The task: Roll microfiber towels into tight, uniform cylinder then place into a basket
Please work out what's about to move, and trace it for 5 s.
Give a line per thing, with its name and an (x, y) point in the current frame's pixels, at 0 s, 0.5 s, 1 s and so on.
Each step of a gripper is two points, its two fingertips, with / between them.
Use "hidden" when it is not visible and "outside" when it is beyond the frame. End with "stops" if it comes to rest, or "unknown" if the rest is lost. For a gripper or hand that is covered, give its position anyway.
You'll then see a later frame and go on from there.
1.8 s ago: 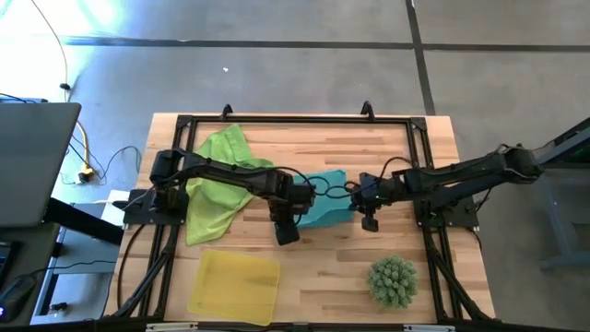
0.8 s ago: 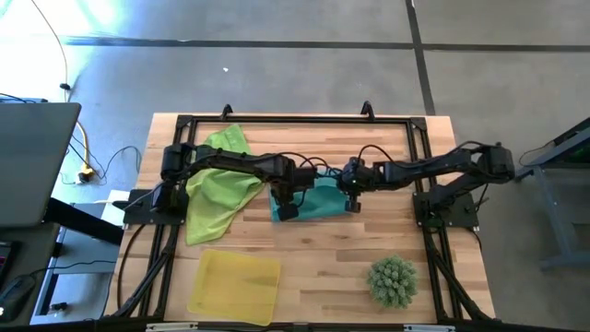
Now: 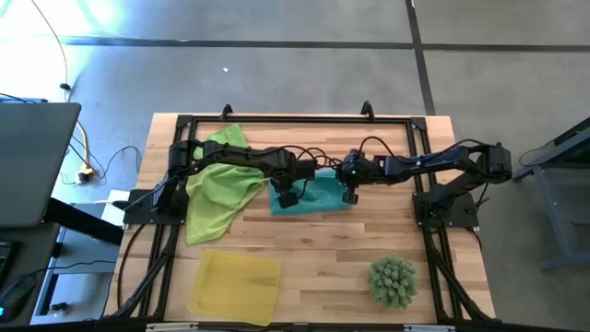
teal microfiber towel: (310, 192) (310, 192) (310, 192) (310, 192) (310, 192) (310, 190) (311, 189) (315, 187) (319, 185) stops
robot's left gripper: (282, 184)/(282, 184) (282, 181)/(282, 181) (282, 181)/(282, 181) (282, 181)/(282, 181) (282, 180)/(282, 181) (271, 179)/(272, 184) (288, 195)/(289, 199) (283, 210)/(284, 215) (295, 197)/(296, 202) (293, 180)/(295, 185) (288, 194)/(290, 198)
robot's right gripper: (338, 177)/(338, 177) (338, 177)/(338, 177) (339, 175)/(339, 174) (337, 180)/(339, 172) (337, 187)/(338, 181) (338, 185)/(340, 179) (341, 181)/(343, 175) (344, 176)/(346, 171) (346, 174)/(348, 168) (348, 184)/(351, 179) (353, 179)/(356, 174)

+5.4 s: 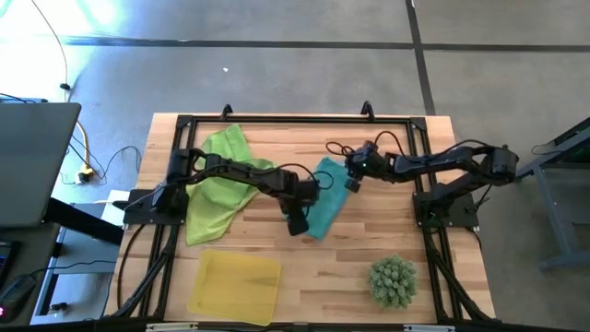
robot's left gripper: (299, 216)/(300, 221) (305, 201)/(305, 205) (301, 207)/(302, 212) (308, 216)/(309, 220) (297, 221)/(295, 226) (304, 229)/(297, 235) (307, 230)/(298, 234) (310, 228)/(304, 233) (308, 228)/(307, 231) (308, 232)/(308, 233) (308, 234)/(308, 234)
robot's right gripper: (344, 166)/(347, 161) (344, 186)/(347, 181) (348, 178)/(350, 172) (344, 175)/(346, 169) (342, 214)/(341, 207) (345, 237)/(342, 228) (346, 242)/(342, 232) (344, 245)/(340, 236) (342, 241)/(339, 231) (341, 238)/(340, 235) (341, 237)/(341, 237)

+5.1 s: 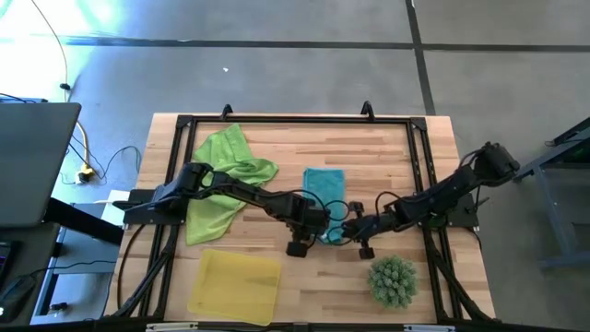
robot's left gripper: (308, 234)/(308, 234) (307, 229)/(307, 229) (304, 231)/(304, 236) (300, 237)/(298, 245) (310, 235)/(308, 243) (310, 236)/(306, 247) (306, 231)/(304, 240) (303, 235)/(303, 238) (301, 238)/(301, 242) (295, 226)/(295, 232) (314, 230)/(314, 238)
robot's right gripper: (340, 235)/(340, 235) (345, 224)/(345, 224) (344, 224)/(344, 224) (348, 240)/(346, 233) (344, 242)/(341, 234) (341, 242)/(339, 235) (340, 240)/(340, 238) (341, 240)/(341, 240) (337, 234)/(337, 234) (338, 228)/(338, 228) (338, 228)/(338, 228)

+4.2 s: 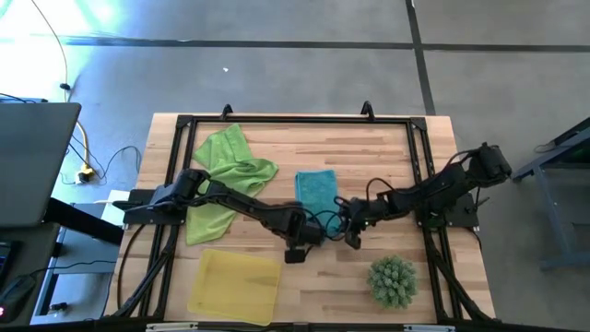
robot's left gripper: (298, 231)/(298, 235) (299, 229)/(300, 237) (312, 224)/(312, 231) (304, 227)/(305, 230) (304, 227)/(305, 231) (304, 229)/(304, 232) (304, 230)/(304, 233) (304, 230)/(304, 233) (298, 241)/(298, 246) (309, 233)/(307, 243) (302, 228)/(301, 237)
robot's right gripper: (336, 230)/(336, 230) (338, 228)/(338, 228) (339, 228)/(339, 228) (338, 229)/(339, 227) (348, 242)/(346, 234) (337, 239)/(336, 233) (338, 243)/(336, 232) (339, 234)/(338, 223) stops

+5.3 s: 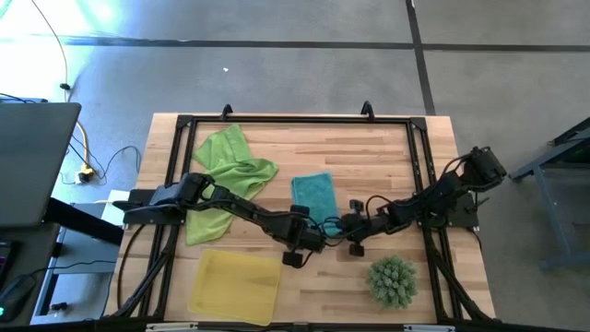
robot's left gripper: (302, 235)/(301, 238) (300, 238)/(300, 238) (299, 235)/(299, 235) (296, 230)/(296, 230) (293, 229)/(294, 229) (294, 229)/(294, 229) (295, 229)/(295, 229) (296, 229)/(296, 229) (296, 228)/(296, 228) (296, 228)/(296, 229) (288, 226)/(289, 231)
robot's right gripper: (338, 234)/(338, 230) (337, 237)/(337, 237) (334, 231)/(334, 230) (331, 226)/(332, 224) (333, 229)/(333, 225) (333, 235)/(331, 229) (332, 227)/(330, 218) (338, 225)/(336, 216) (333, 233)/(330, 224) stops

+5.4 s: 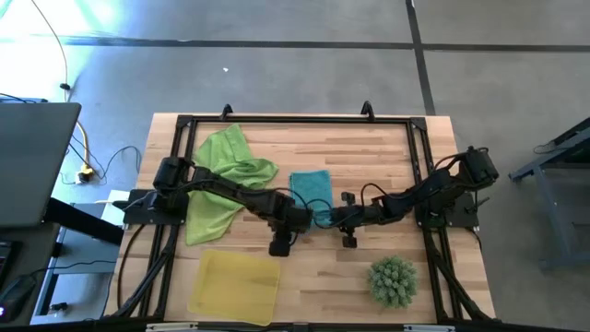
robot's left gripper: (289, 231)/(288, 237) (289, 236)/(289, 241) (289, 211)/(288, 214) (300, 212)/(300, 221) (300, 212)/(300, 219) (296, 212)/(297, 218) (296, 212)/(297, 218) (296, 212)/(297, 218) (298, 213)/(299, 220) (299, 209)/(299, 217) (303, 210)/(302, 218)
robot's right gripper: (332, 225)/(332, 222) (331, 223)/(331, 223) (330, 217)/(330, 217) (330, 217)/(330, 217) (330, 216)/(330, 216) (330, 215)/(330, 211) (330, 220)/(327, 212) (328, 216)/(327, 209) (330, 212)/(330, 211) stops

